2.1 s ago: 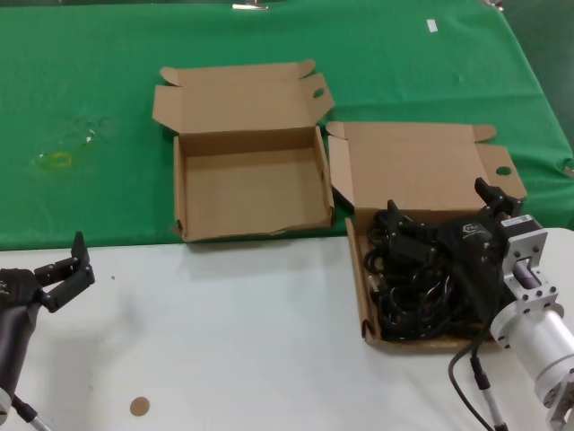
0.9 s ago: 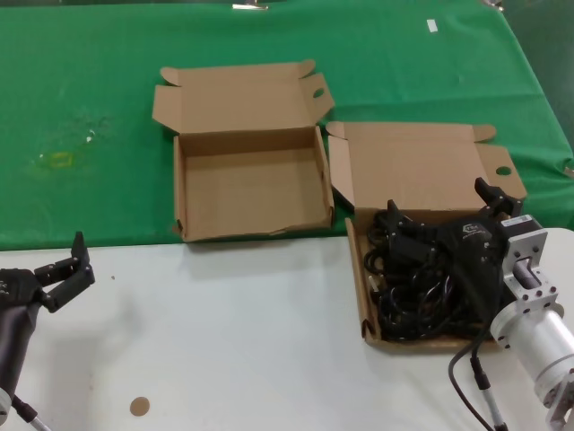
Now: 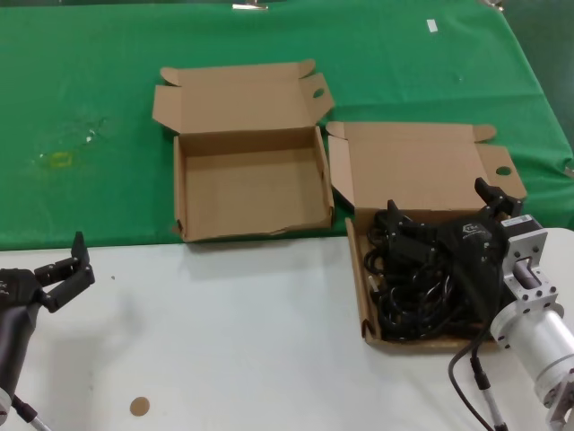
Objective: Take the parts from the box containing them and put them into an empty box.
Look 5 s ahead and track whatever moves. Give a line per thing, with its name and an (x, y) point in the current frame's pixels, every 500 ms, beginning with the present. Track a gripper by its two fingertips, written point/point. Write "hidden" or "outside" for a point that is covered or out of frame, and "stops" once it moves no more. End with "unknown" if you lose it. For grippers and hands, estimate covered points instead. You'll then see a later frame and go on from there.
robot's left gripper: outside/(81, 234) outside/(81, 234) outside/(81, 234) outside/(79, 233) outside/(72, 229) (14, 226)/(53, 224) (27, 224)/(42, 223) stops
robot's right gripper: (394, 207)/(478, 185) (394, 207)/(478, 185) (394, 207)/(478, 185) (394, 207)/(478, 185) (394, 192)/(478, 162) (414, 196)/(478, 124) (460, 265)/(467, 168) (515, 319)/(478, 230) (486, 307)/(450, 228) (462, 299)/(433, 236) (456, 292)/(441, 259)

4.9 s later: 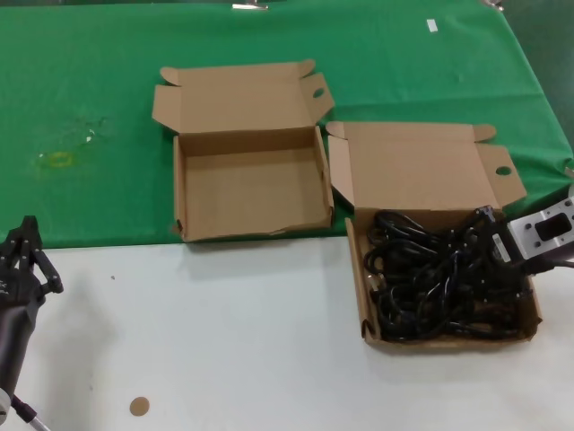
bundled black power cord: (436, 285) (434, 273) (425, 209) (352, 188) (278, 167) (239, 170) (247, 178) (242, 198) stops
robot's left gripper: (31, 223)/(38, 223) (31, 223)/(38, 223) (31, 223)/(38, 223) (31, 223)/(38, 223) (31, 223)/(38, 223) (31, 223)/(38, 223) (31, 223)/(38, 223) (31, 223)/(38, 223) (31, 223)/(38, 223) (24, 224)/(45, 223) (8, 228)/(59, 225)
robot's right gripper: (457, 294)/(439, 255) (454, 280)/(445, 261) (445, 215)/(441, 206) (381, 172)/(378, 163) (297, 165)/(294, 155) (258, 174)/(255, 164) (263, 174)/(259, 164) (265, 173)/(258, 150) (264, 177)/(251, 130) (233, 201)/(231, 125) (224, 205)/(250, 124)

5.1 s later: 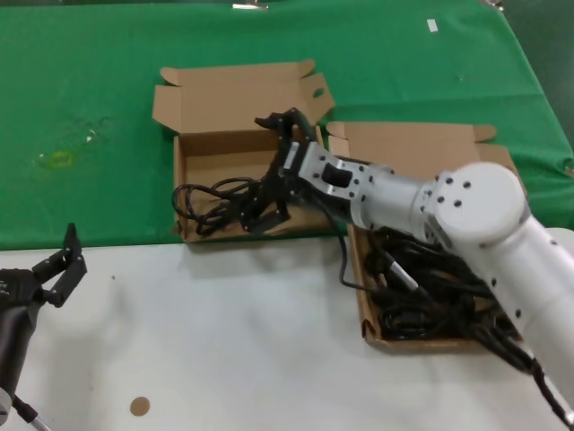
robot's left gripper: (2, 230)/(63, 226) outside/(75, 230) outside/(81, 234) stops
robot's right gripper: (226, 204)/(259, 124) (263, 197)/(321, 134) (333, 197)/(409, 156) (398, 203)/(482, 181) stops

